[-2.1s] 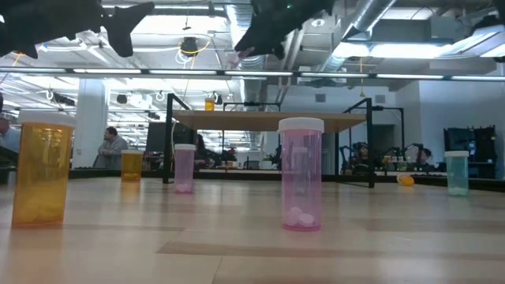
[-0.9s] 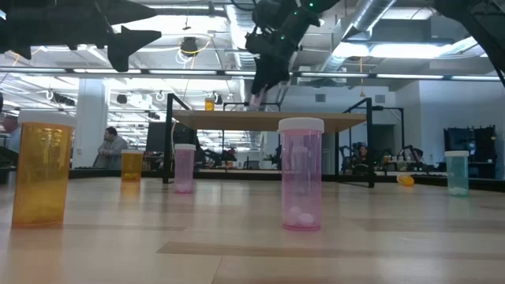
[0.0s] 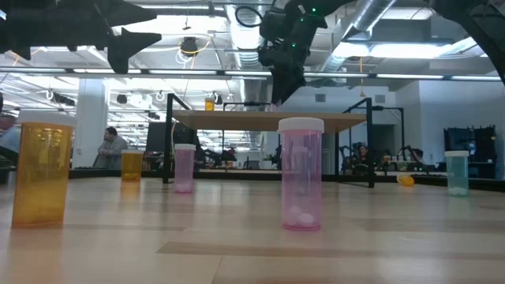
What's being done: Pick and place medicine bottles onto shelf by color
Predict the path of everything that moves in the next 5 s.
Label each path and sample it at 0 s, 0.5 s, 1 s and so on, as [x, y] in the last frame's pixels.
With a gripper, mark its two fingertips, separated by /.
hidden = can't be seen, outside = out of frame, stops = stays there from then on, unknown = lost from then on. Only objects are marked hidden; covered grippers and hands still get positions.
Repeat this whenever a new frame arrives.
robot's left gripper: [161, 36]/[157, 17] [162, 38]/[157, 19] [162, 42]/[157, 23] [162, 48]/[159, 31] [162, 47]/[158, 29] [162, 48]/[158, 30] [162, 46]/[157, 28] outside [155, 43]/[143, 20] [165, 80]/[159, 62] [167, 81]/[161, 63]
robot's right gripper: [274, 103]/[278, 106] [274, 103]/[279, 106] [280, 103]/[286, 107] [288, 82]/[294, 87] [299, 56]/[302, 63] [323, 40]/[323, 52] [339, 27]/[334, 42] [352, 11]/[342, 30] [381, 65]/[371, 81] [432, 109]/[427, 118] [466, 124]/[463, 131]

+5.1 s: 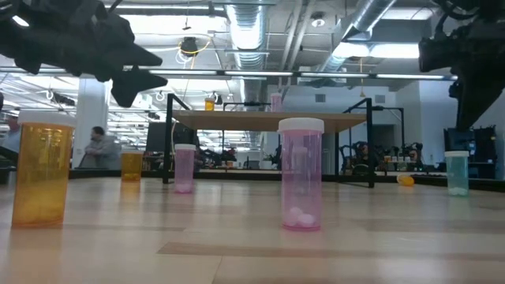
teal medicine bottle: [457, 174] [457, 174] [457, 174] [457, 174] [457, 174] [457, 174] [450, 167] [412, 134] [374, 101] [338, 76] [317, 84]
robot's right gripper: [465, 125]/[462, 131] [454, 147]/[452, 148] [456, 149]/[453, 150] [461, 157]/[457, 157] [458, 160]/[455, 160] [458, 160]/[455, 160] [460, 160]/[457, 160] [448, 143]/[445, 144] [382, 86]/[382, 91] [331, 61]/[333, 66] [315, 77]/[317, 79]

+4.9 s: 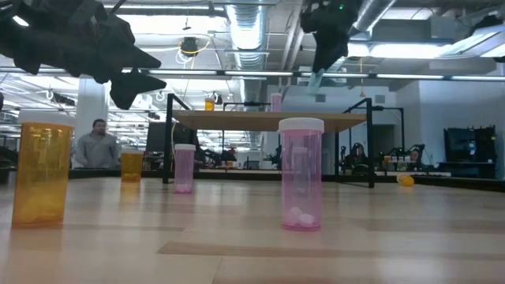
teal medicine bottle: [316, 80] [324, 100] [325, 102] [326, 101] [327, 101] [328, 103] stops
robot's right gripper: [314, 73]/[317, 76] [322, 93]/[325, 96] [322, 94]/[326, 97] [321, 93]/[325, 96] [322, 93]/[326, 96] [328, 100]/[332, 103] [327, 100]/[332, 103] [328, 100]/[335, 104] [327, 94]/[333, 99] [329, 75]/[335, 79] [336, 41]/[341, 48]

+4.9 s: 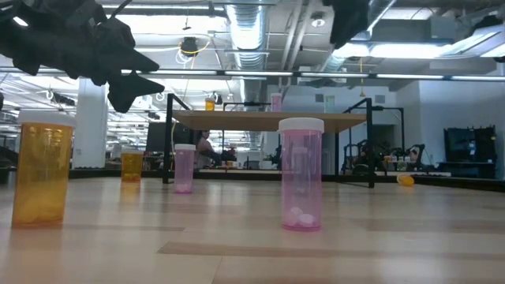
robot's left gripper: [164, 87]/[158, 69] [164, 86]/[159, 68] [166, 84]/[161, 65] [174, 50]/[171, 31] [170, 73]/[167, 55] [170, 71]/[167, 53] [170, 72]/[167, 54] [170, 71]/[167, 54] stops
robot's right gripper: [331, 44]/[336, 50] [344, 49]/[347, 56] [366, 55]/[374, 60] [366, 59]/[374, 63] [388, 76]/[400, 78] [400, 119]/[412, 117] [400, 145]/[415, 146] [395, 165]/[411, 165] [393, 169]/[408, 169] [395, 169]/[412, 169] [397, 176]/[423, 174]

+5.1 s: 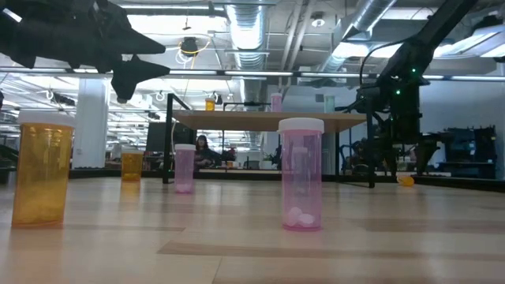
orange medicine bottle: [406, 181] [406, 181] [406, 181] [406, 181] [406, 181] [406, 181] [410, 175] [414, 170] [417, 165] [400, 138] [385, 102]
robot's right gripper: [396, 176]/[422, 174] [396, 176]/[422, 174] [400, 165]/[427, 162] [397, 149]/[423, 156] [399, 167]/[426, 172] [398, 182]/[425, 186] [403, 184]/[424, 186] [409, 182]/[420, 183] [408, 166]/[419, 168] [394, 140]/[404, 143] [378, 104]/[386, 109]

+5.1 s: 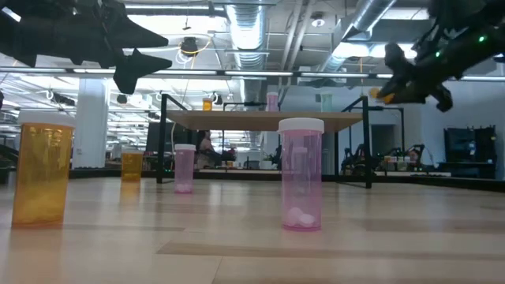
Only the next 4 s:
orange medicine bottle: [382, 95] [364, 46] [335, 15] [291, 3] [262, 3] [245, 8] [245, 3] stops
robot's left gripper: [172, 62]/[168, 43] [173, 46]/[167, 24] [171, 24]/[165, 2] [200, 24]/outside [230, 18]/outside outside [240, 2]/outside outside outside
robot's right gripper: [375, 94]/[383, 100] [359, 38]/[362, 47] [336, 12]/[337, 23] outside/[280, 4] outside/[249, 11] [241, 5]/[245, 17] stops

